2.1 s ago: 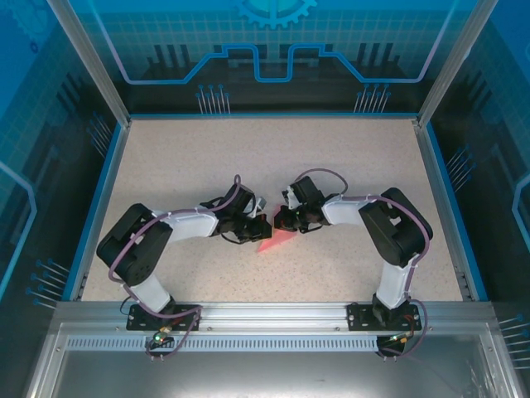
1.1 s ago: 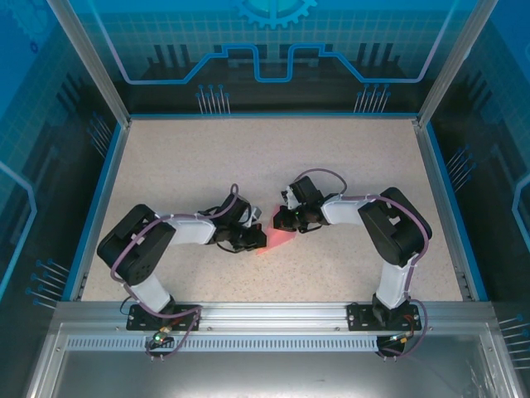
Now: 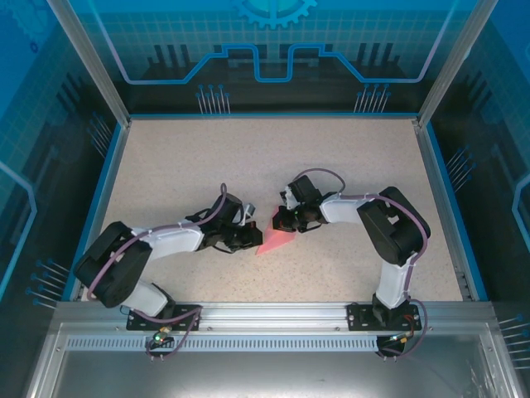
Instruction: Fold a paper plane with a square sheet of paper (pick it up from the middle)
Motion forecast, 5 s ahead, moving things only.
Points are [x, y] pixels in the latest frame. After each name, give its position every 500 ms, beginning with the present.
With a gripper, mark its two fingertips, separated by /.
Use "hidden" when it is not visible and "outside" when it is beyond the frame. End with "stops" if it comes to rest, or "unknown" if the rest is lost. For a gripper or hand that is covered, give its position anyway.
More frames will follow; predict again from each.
robot's left gripper: [262, 242]/[263, 242] [259, 248]/[260, 248] [259, 249]/[259, 249] [258, 249]/[259, 249] [259, 249]/[259, 249] [260, 247]/[261, 247] [259, 219]/[278, 216] [267, 223]/[275, 220] [268, 228]/[272, 227] stops
robot's right gripper: [274, 228]/[274, 228] [274, 227]/[274, 227] [264, 237]/[264, 237] [265, 240]/[265, 240] [286, 216]/[286, 216] [308, 197]/[309, 198] [296, 208]/[310, 216] [287, 217]/[299, 226] [286, 218]/[297, 225] [285, 216]/[294, 223] [283, 214]/[291, 220]

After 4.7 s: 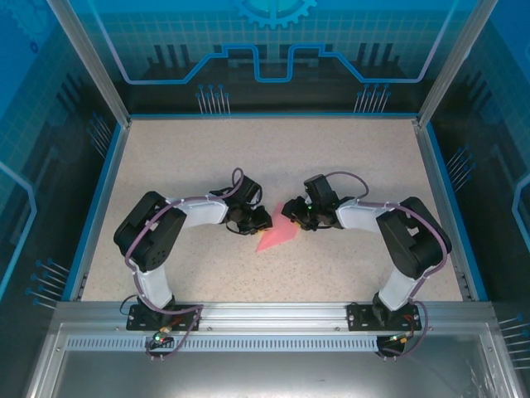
pink folded paper: [281, 226] [281, 226] [281, 226] [281, 226] [281, 226] [281, 226] [279, 226] [278, 216] [275, 198] [272, 190] [267, 192]
robot's left gripper: [265, 229]/[269, 227] [265, 229]/[269, 227] [265, 229]/[269, 227] [265, 229]/[269, 227] [265, 229]/[269, 227] [265, 229]/[269, 227] [265, 229]/[269, 226] [248, 216]/[265, 205] [255, 216]/[268, 201] [264, 205]/[270, 194] [266, 198]/[267, 197]
robot's right gripper: [284, 214]/[292, 220] [285, 214]/[293, 220] [283, 212]/[290, 219] [286, 215]/[293, 220] [289, 215]/[295, 220] [288, 215]/[293, 220] [281, 217]/[285, 220] [281, 212]/[281, 212] [281, 185]/[281, 185] [275, 180]/[275, 180] [274, 184]/[275, 186]

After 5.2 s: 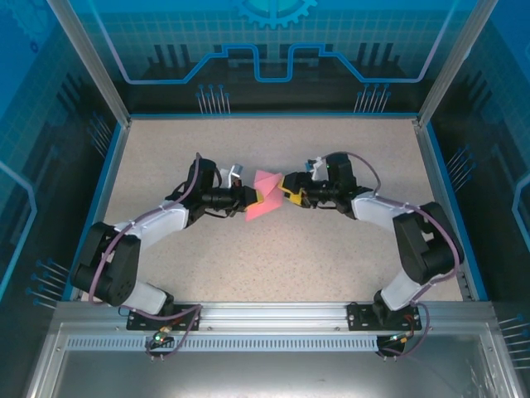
pink folded paper: [265, 194] [235, 200] [235, 207] [243, 215] [243, 215] [247, 217] [254, 219] [260, 222] stops
robot's left gripper: [262, 200]/[262, 200] [232, 199]/[232, 199] [233, 212]/[244, 214] [233, 203]/[257, 196] [197, 212]/[219, 197] [198, 212]/[220, 197] [205, 216]/[226, 201] [217, 224]/[236, 208] [231, 230]/[245, 218] [241, 235]/[248, 228] [246, 230]/[252, 224]
robot's right gripper: [279, 186]/[285, 194] [304, 187]/[324, 198] [310, 192]/[331, 204] [286, 205]/[307, 209] [235, 221]/[245, 221] [245, 234]/[255, 230] [260, 230]/[271, 227] [257, 227]/[268, 227] [263, 226]/[271, 228] stops

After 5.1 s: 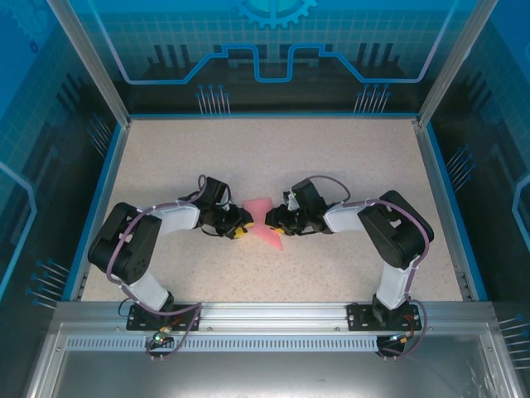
robot's left gripper: [246, 231]/[253, 225] [252, 228]/[256, 225] [258, 224]/[258, 224] [258, 224]/[259, 224] [258, 225]/[258, 225] [257, 225]/[257, 225] [237, 210]/[244, 203] [248, 225]/[252, 221] [258, 225]/[260, 223] [259, 226]/[261, 224] [260, 230]/[262, 229]
robot's right gripper: [266, 223]/[272, 227] [266, 223]/[273, 227] [270, 223]/[282, 224] [261, 233]/[271, 224] [266, 234]/[273, 226] [265, 232]/[269, 227] [268, 228]/[270, 226] [270, 228]/[273, 227] [268, 233]/[269, 233] stops

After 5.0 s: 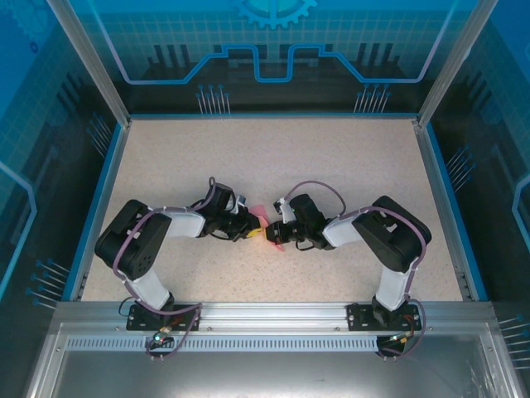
robot's right gripper: [265, 234]/[265, 234] [264, 234]/[265, 234] [264, 236]/[268, 235] [267, 238]/[269, 237] [267, 240]/[269, 240] [266, 240]/[269, 239] [266, 240]/[268, 240] [268, 240]/[272, 239] [270, 243]/[271, 243] stops

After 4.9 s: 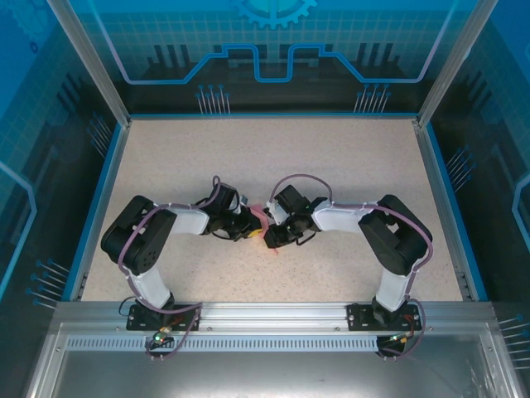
robot's right gripper: [267, 244]/[271, 243] [269, 245]/[271, 245] [271, 246]/[274, 245] [273, 249]/[275, 248] [271, 243]/[276, 241] [267, 239]/[268, 239] [265, 241]/[265, 241] [266, 242]/[266, 242] [267, 243]/[267, 243] [274, 252]/[274, 252] [278, 253]/[278, 253]

